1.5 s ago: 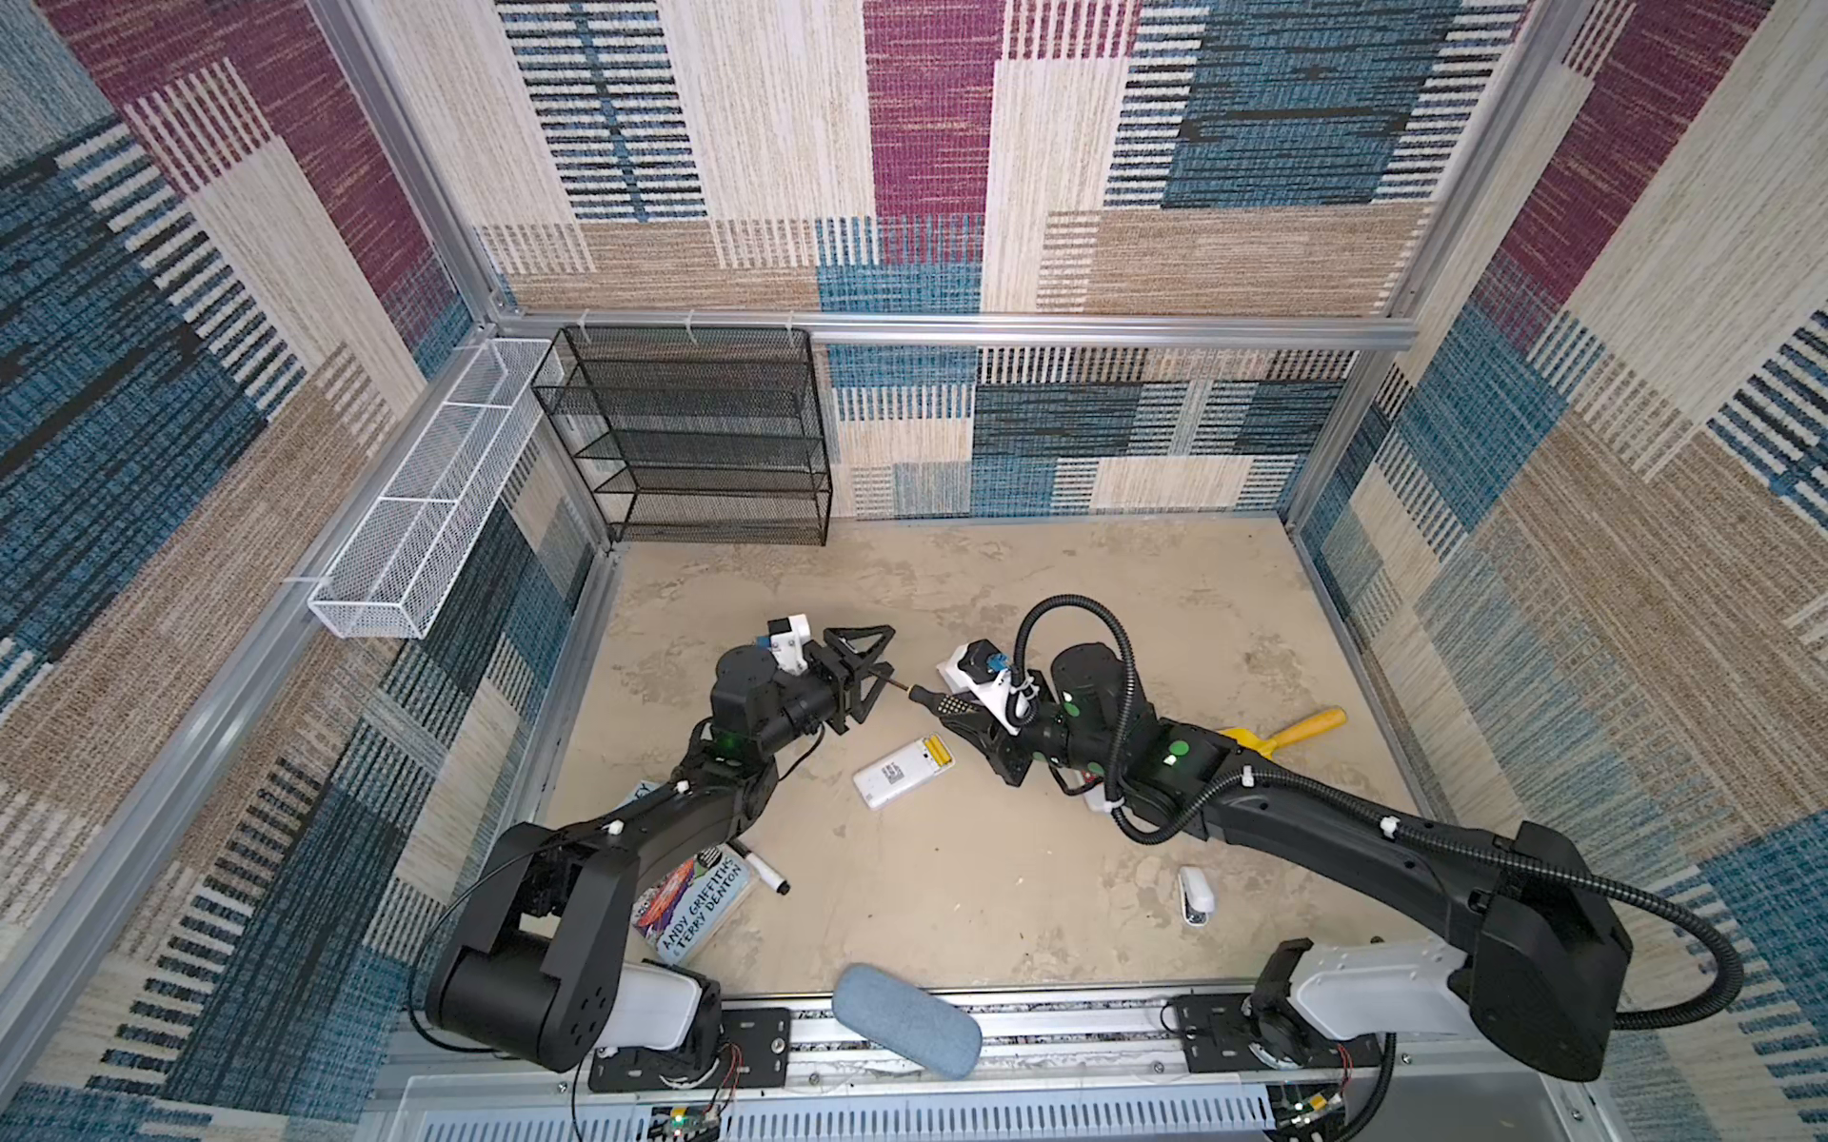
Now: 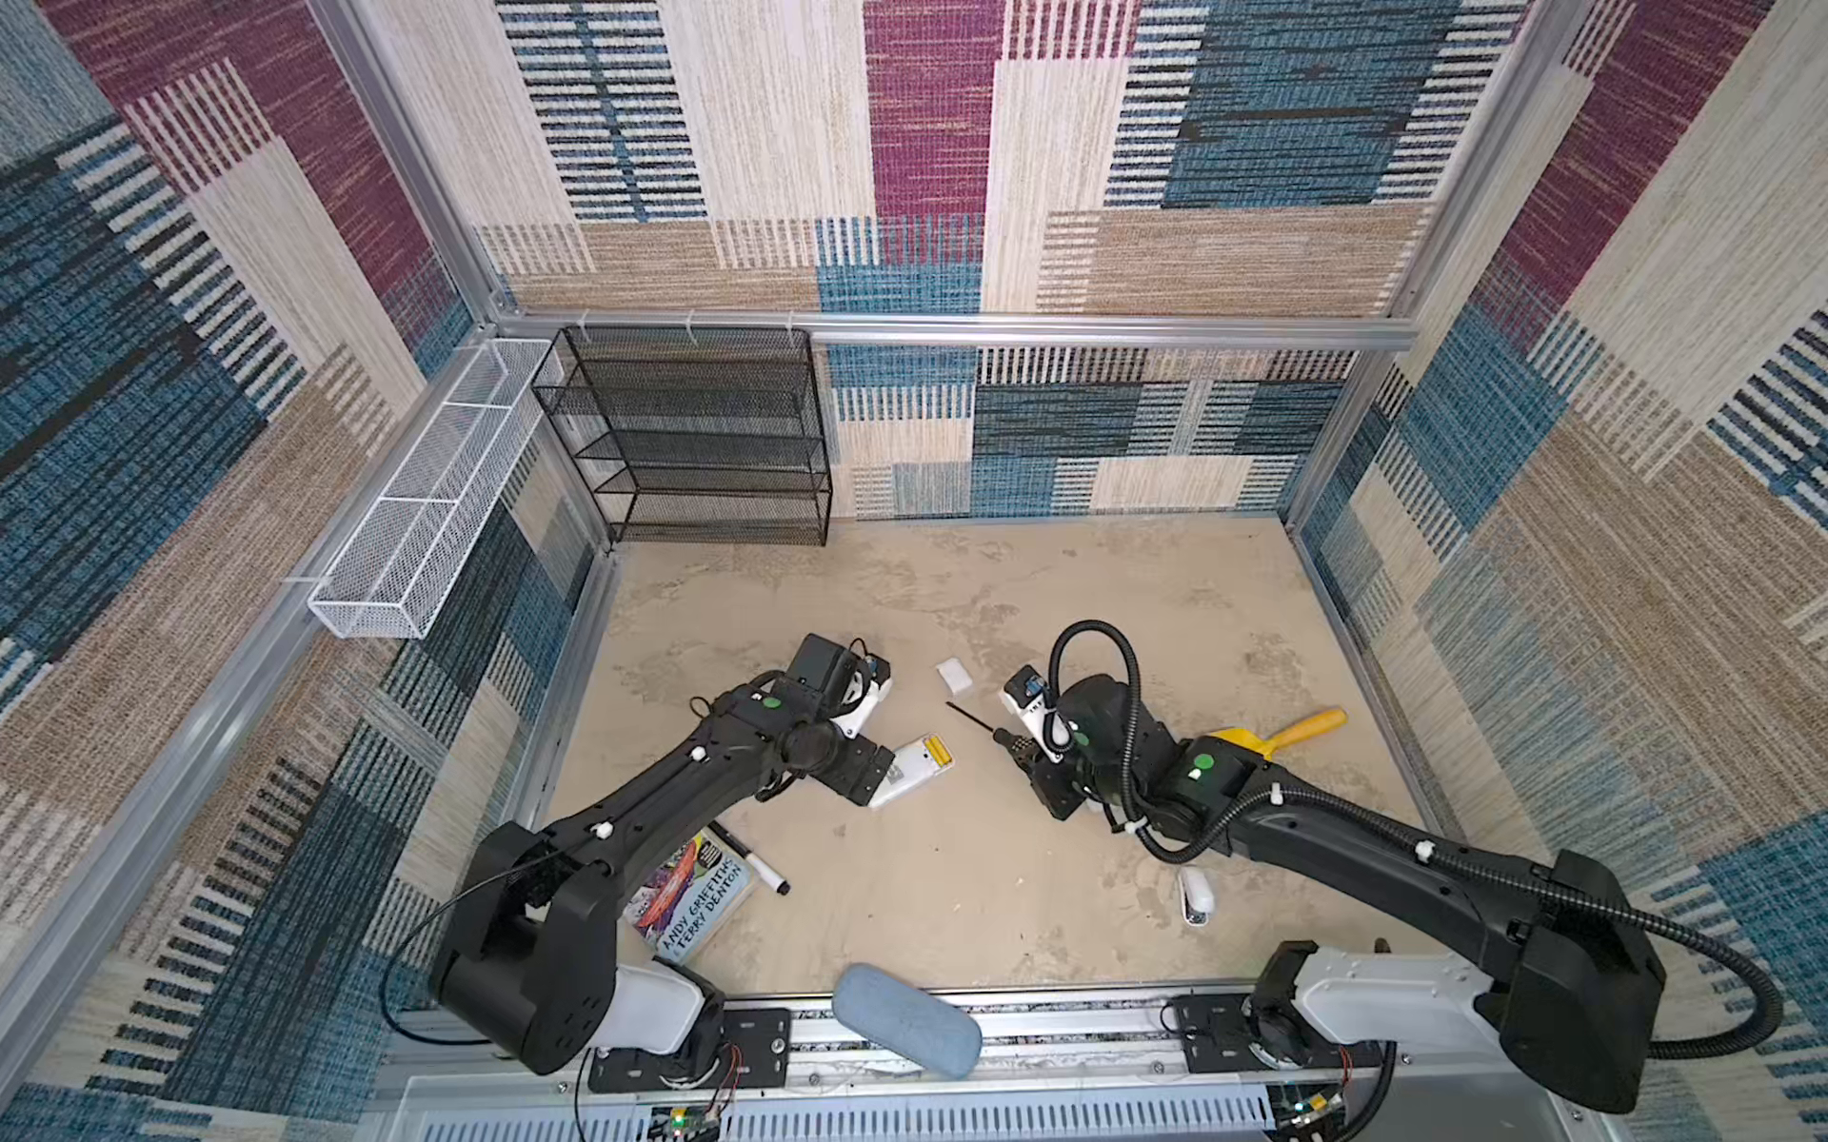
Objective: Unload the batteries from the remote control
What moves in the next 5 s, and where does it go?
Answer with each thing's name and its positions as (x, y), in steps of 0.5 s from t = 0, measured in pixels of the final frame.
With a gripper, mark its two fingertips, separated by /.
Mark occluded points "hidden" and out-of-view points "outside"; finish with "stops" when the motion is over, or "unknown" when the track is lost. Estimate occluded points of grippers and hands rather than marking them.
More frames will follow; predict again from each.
black and yellow screwdriver: (1002, 737) (993, 746) (991, 755) (993, 761) (992, 766) (989, 773) (988, 780) stops
robot's left gripper: (827, 740)/(882, 776) (856, 751)/(896, 801) (861, 763)/(896, 811) (870, 772)/(897, 811) (872, 775)/(894, 810) (864, 771)/(885, 807) stops
robot's right gripper: (1018, 759)/(1031, 747) (1012, 769)/(1024, 757) (1010, 776)/(1021, 764) (1011, 780)/(1023, 768) (1013, 782)/(1025, 770) (1006, 798)/(1016, 783) stops

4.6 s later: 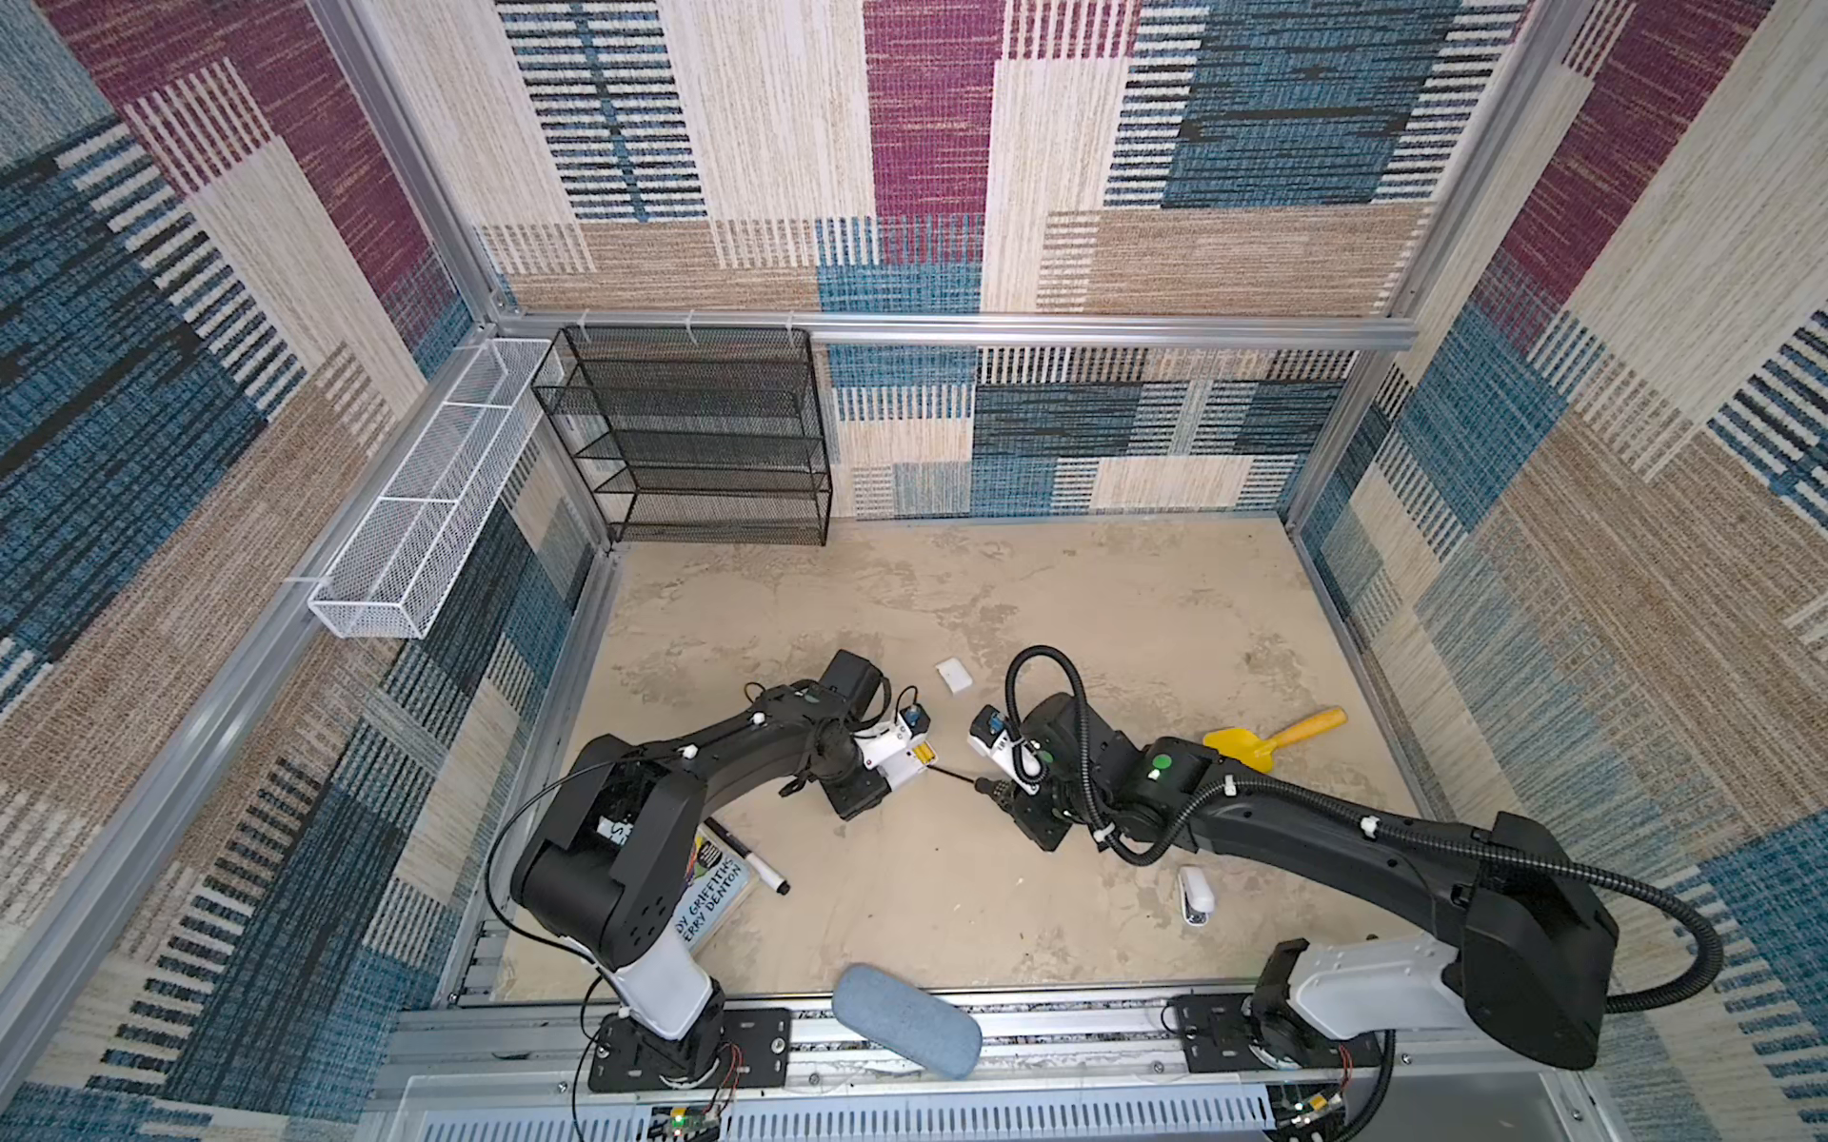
robot's right gripper: (1002, 804)/(1012, 789) (1000, 801)/(1011, 787) (1000, 803)/(1010, 789) (1000, 820)/(1011, 809) (998, 827)/(1010, 817) stops

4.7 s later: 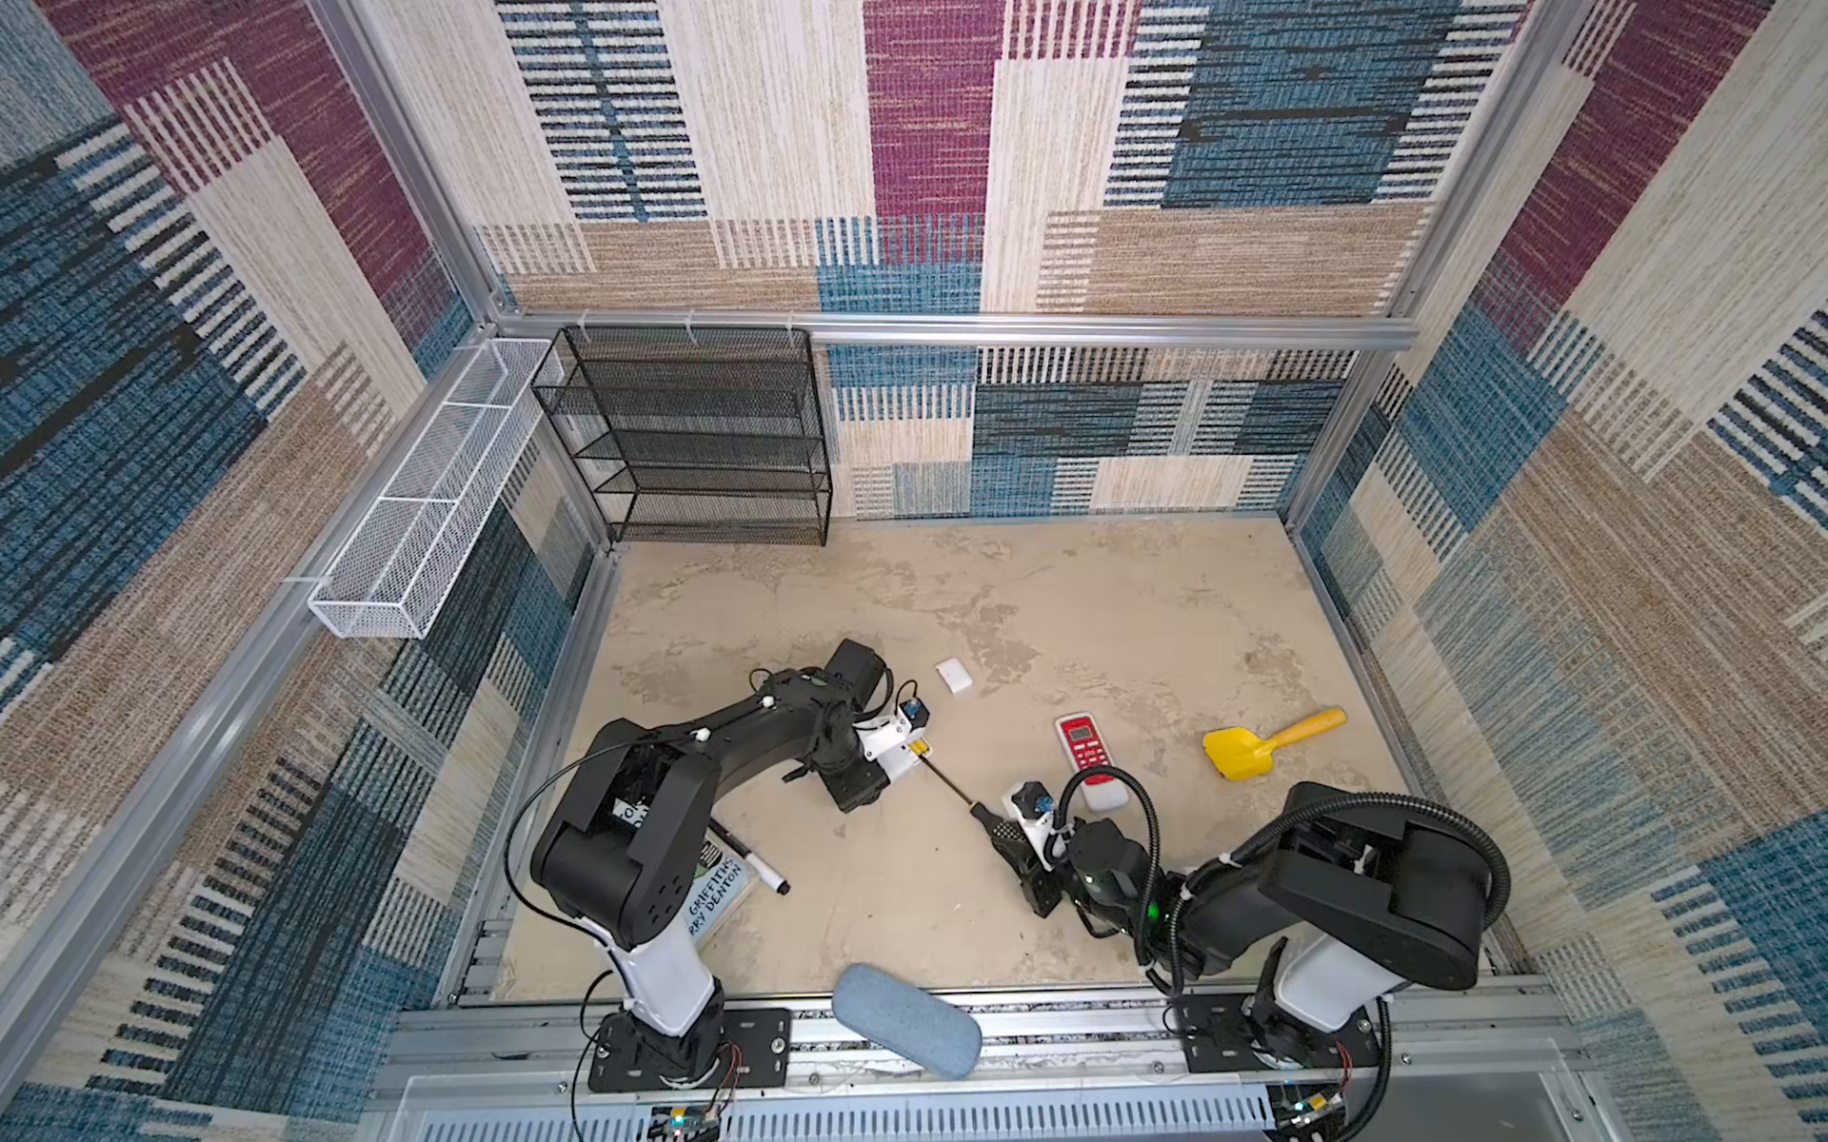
black and yellow screwdriver: (974, 805) (976, 805) (977, 802) (978, 797) (980, 787) (982, 782) (985, 775) (996, 768) (1023, 754) stops
yellow battery: (920, 751) (920, 751) (920, 750) (920, 748) hidden (977, 763) stops
robot's left gripper: (854, 777)/(873, 811) (854, 777)/(874, 811) (854, 778)/(874, 811) (854, 778)/(874, 811) (862, 780)/(880, 814) (863, 781)/(881, 814) (861, 779)/(879, 812) (850, 769)/(871, 803) (831, 755)/(858, 784) (813, 736)/(860, 782) (805, 722)/(854, 769)
robot's right gripper: (998, 838)/(1009, 826) (1000, 834)/(1012, 823) (998, 833)/(1010, 822) (997, 832)/(1009, 821) (990, 817)/(1003, 805) (994, 815)/(1007, 805) (999, 809)/(1013, 800) (1000, 795)/(1013, 787) (1035, 781)/(1050, 777) stops

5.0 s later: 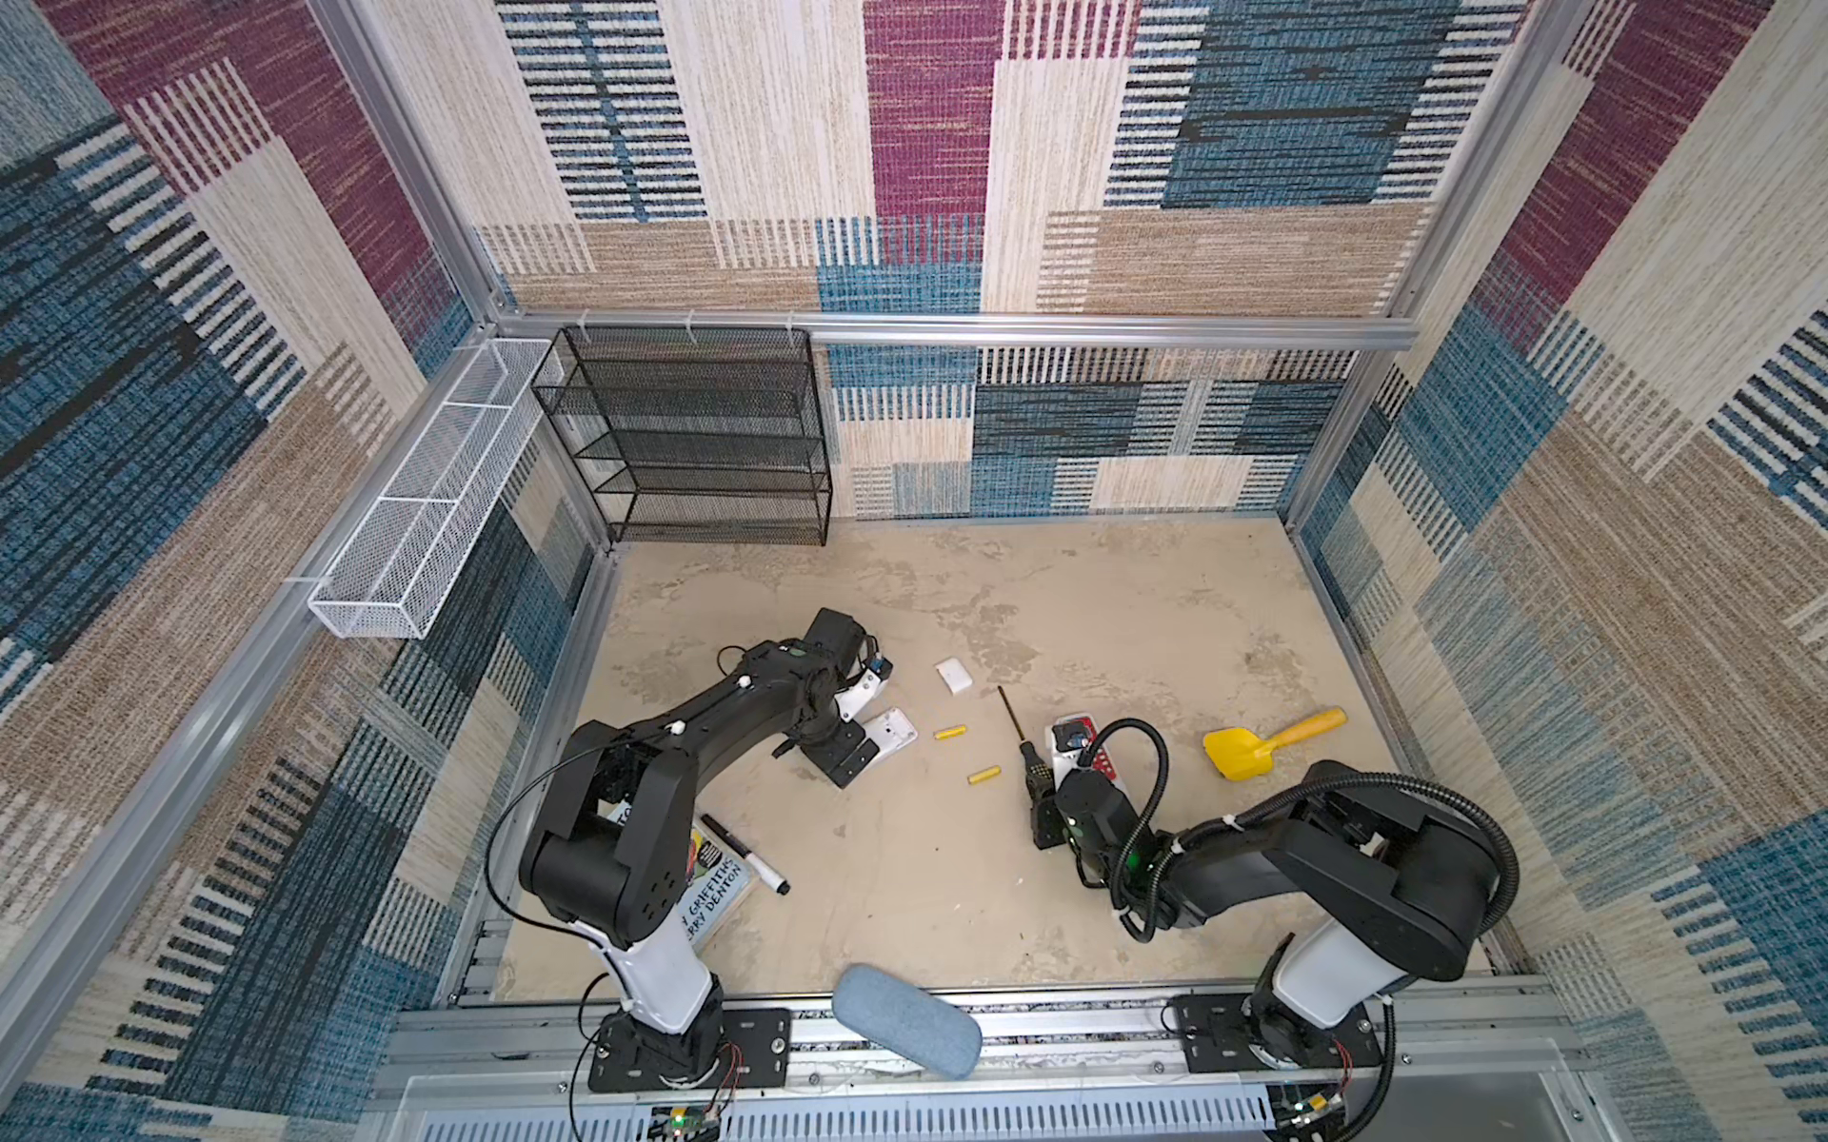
red and white remote control: (1088, 759) (1088, 759) (1088, 759) (1088, 759) (1088, 759) (1090, 761) (1088, 757) (1057, 734) (997, 721) (965, 710) (959, 708)
robot's left gripper: (805, 722)/(854, 769) (805, 689)/(863, 731) (817, 684)/(886, 704) (819, 698)/(890, 707) (818, 700)/(889, 710) (820, 696)/(890, 707) (825, 698)/(894, 711) (853, 701)/(919, 710) (908, 691)/(958, 689) (940, 690)/(968, 684) (949, 687)/(963, 683)
robot's right gripper: (1030, 781)/(1048, 777) (1005, 766)/(1057, 751) (1055, 723)/(1119, 724) (1074, 759)/(1128, 760) (1069, 768)/(1119, 766) (1073, 762)/(1111, 761) (1071, 759)/(1108, 757) (1048, 748)/(1082, 739) (985, 742)/(1014, 721) (956, 734)/(983, 711) (954, 732)/(980, 708)

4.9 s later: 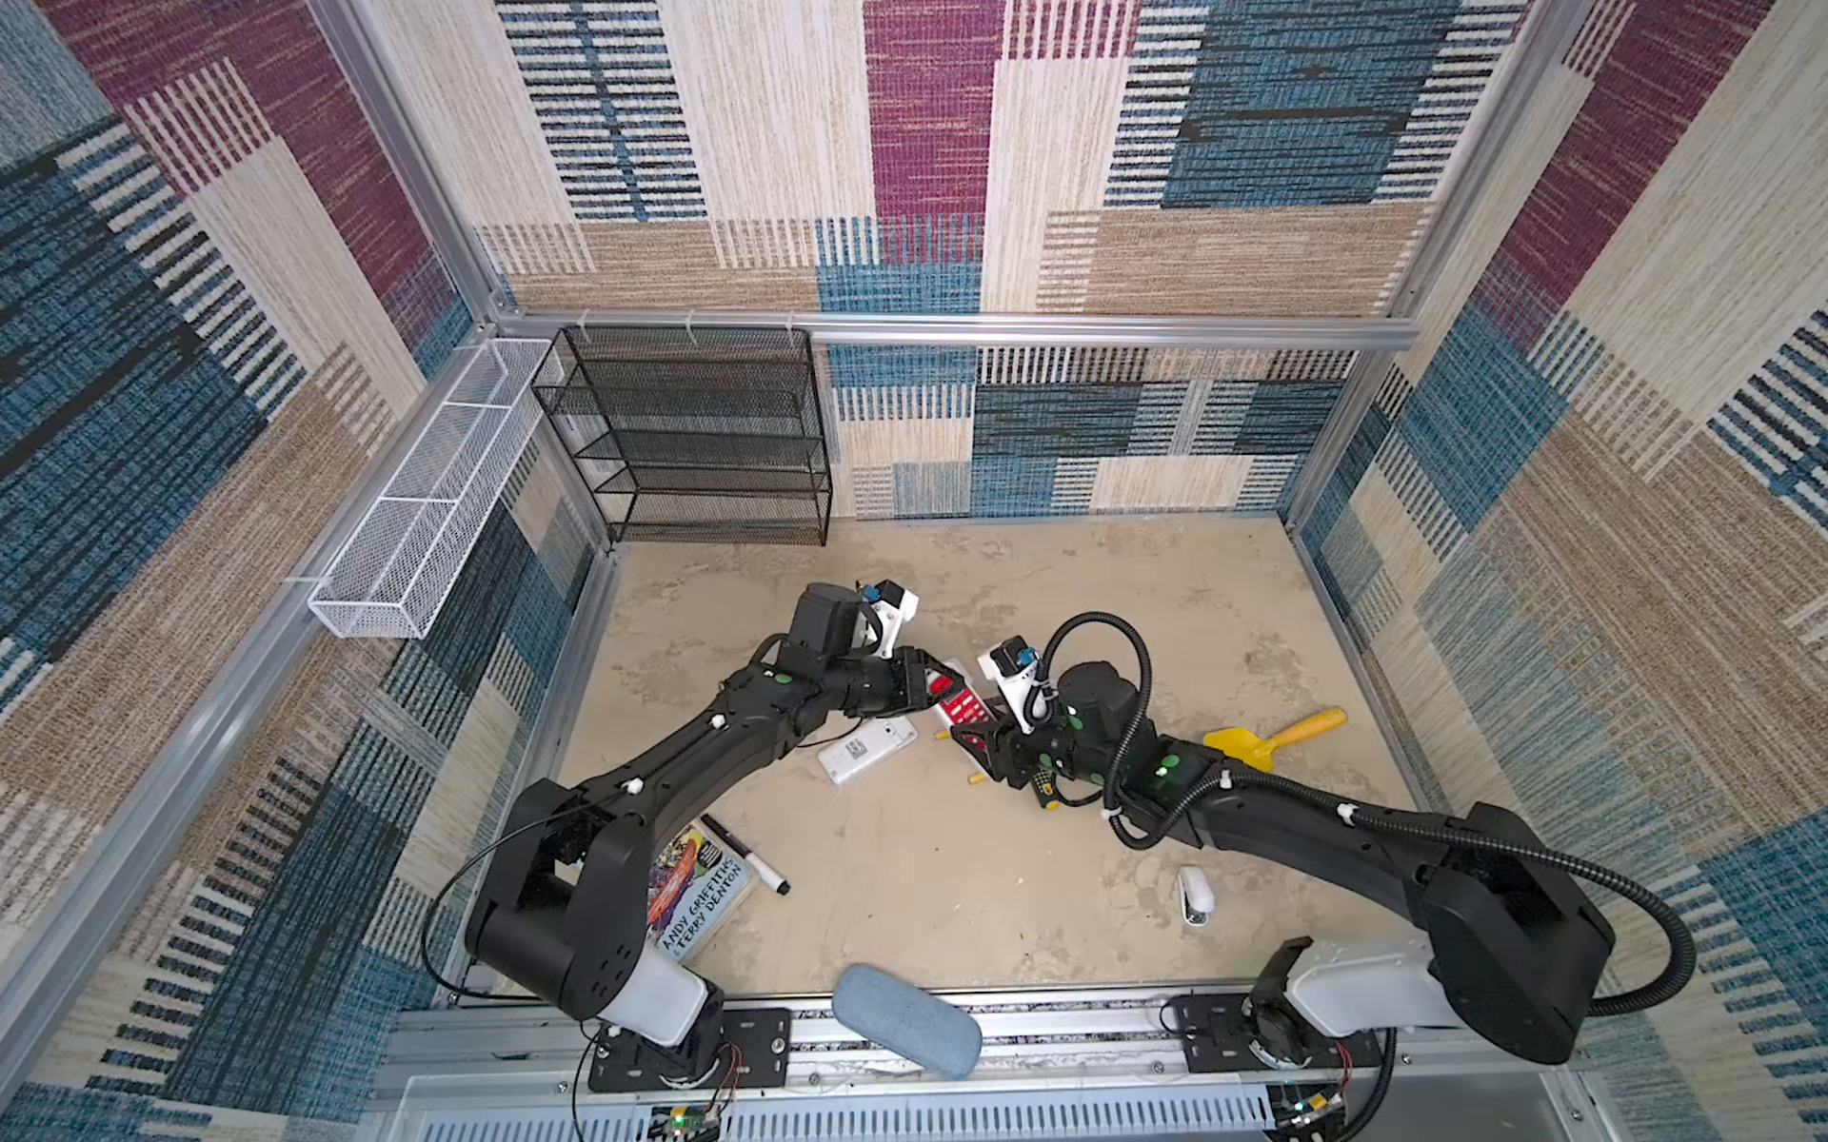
robot's left gripper: (949, 687)/(964, 683) (951, 684)/(959, 682) (912, 672)/(923, 667) (898, 674)/(909, 667) (898, 674)/(908, 665) (902, 677)/(912, 669) (898, 682)/(916, 667) (858, 665)/(902, 636) (813, 631)/(880, 641) (862, 656)/(898, 727) (897, 669)/(906, 743)
robot's right gripper: (954, 732)/(981, 708) (950, 731)/(977, 707) (946, 740)/(982, 702) (925, 750)/(959, 715) (925, 725)/(954, 701) (929, 717)/(941, 706) (929, 720)/(938, 711) (932, 729)/(941, 718) (957, 724)/(964, 713) stops

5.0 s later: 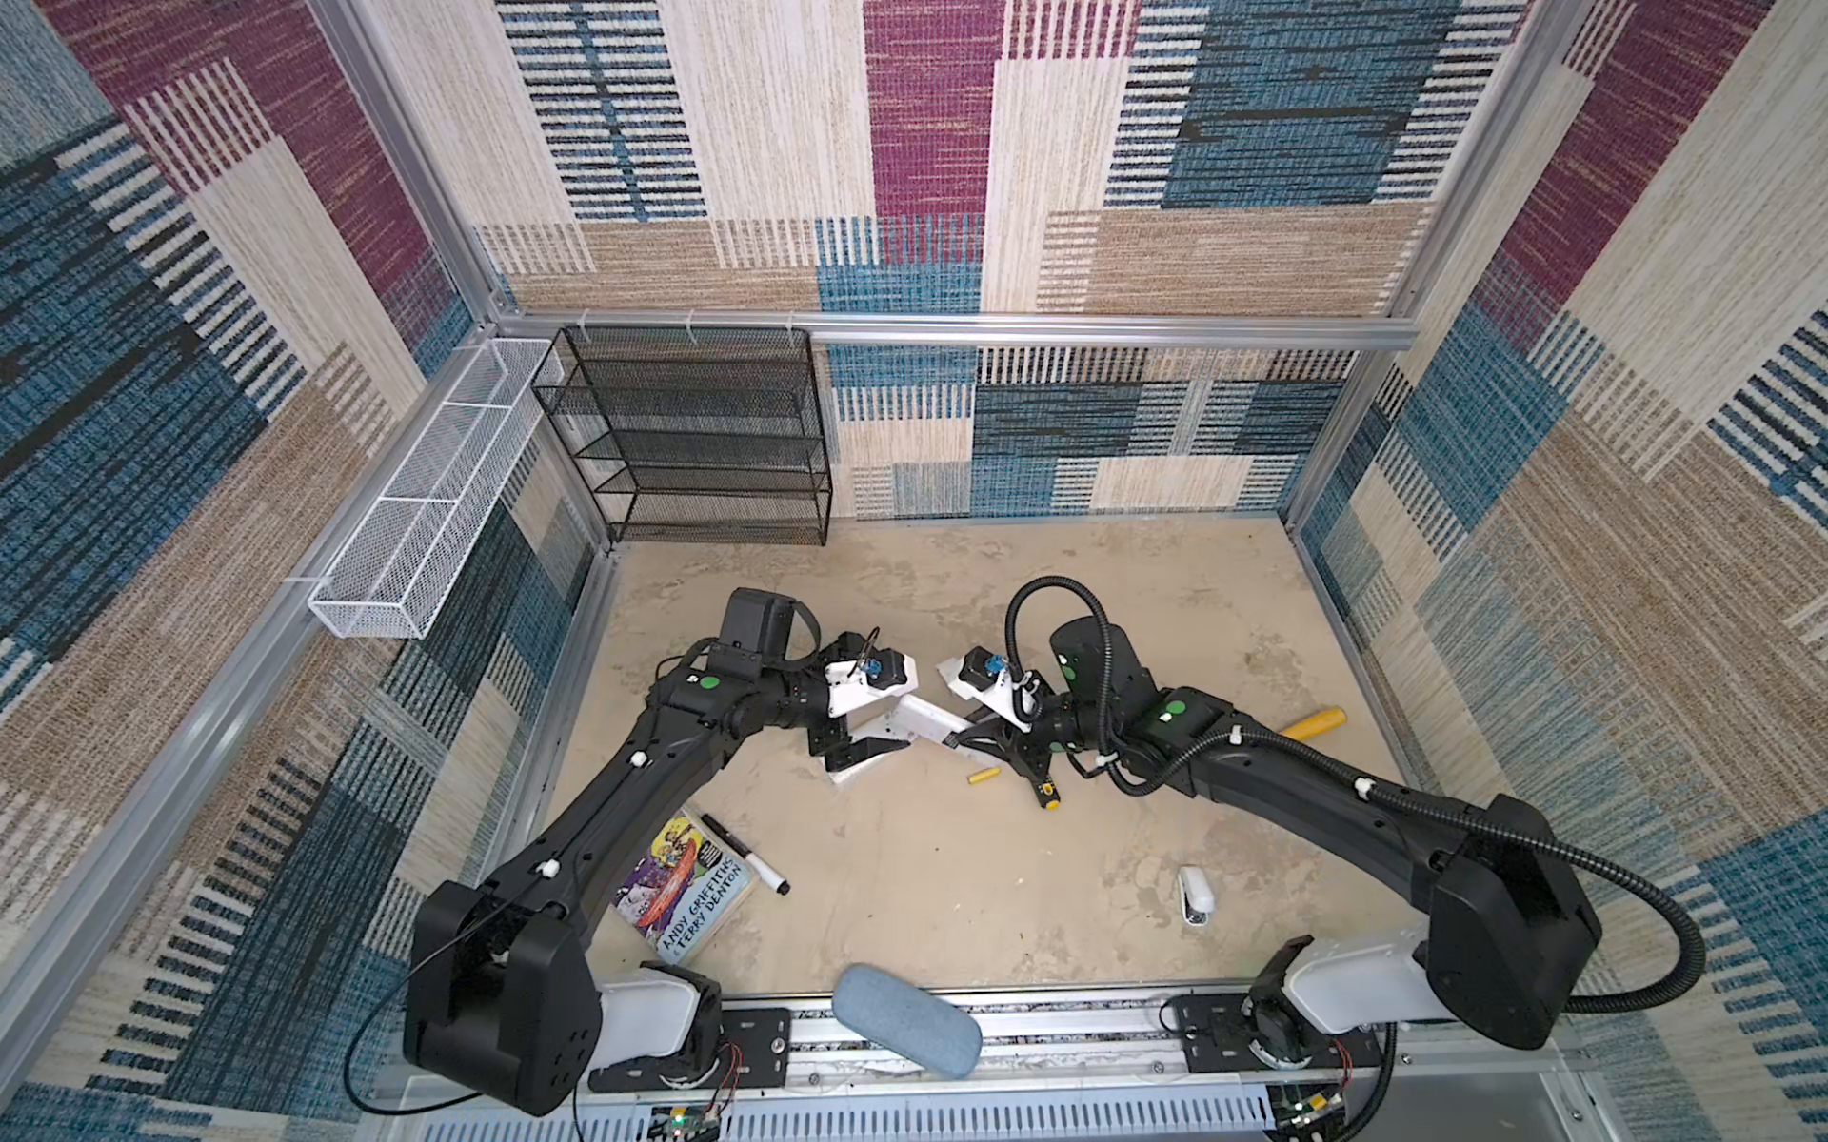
red and white remote control: (931, 719) (924, 719) (923, 714) (923, 712) (925, 713) (932, 693) (937, 659) (937, 668) (944, 682) stops
robot's left gripper: (897, 669)/(906, 743) (918, 692)/(917, 751) (920, 700)/(919, 736) (919, 715)/(918, 729) (917, 716)/(917, 731) (912, 695)/(914, 708) (911, 662)/(918, 670) (913, 676)/(920, 680) (918, 694)/(924, 701) stops
robot's right gripper: (959, 738)/(963, 726) (954, 735)/(957, 724) (949, 732)/(952, 720) (949, 735)/(951, 722) (942, 741)/(948, 704) (967, 702)/(1002, 648) (1004, 681)/(1039, 639) (998, 692)/(1020, 654) (990, 676)/(1002, 644) (982, 682)/(985, 659) (988, 678)/(990, 662)

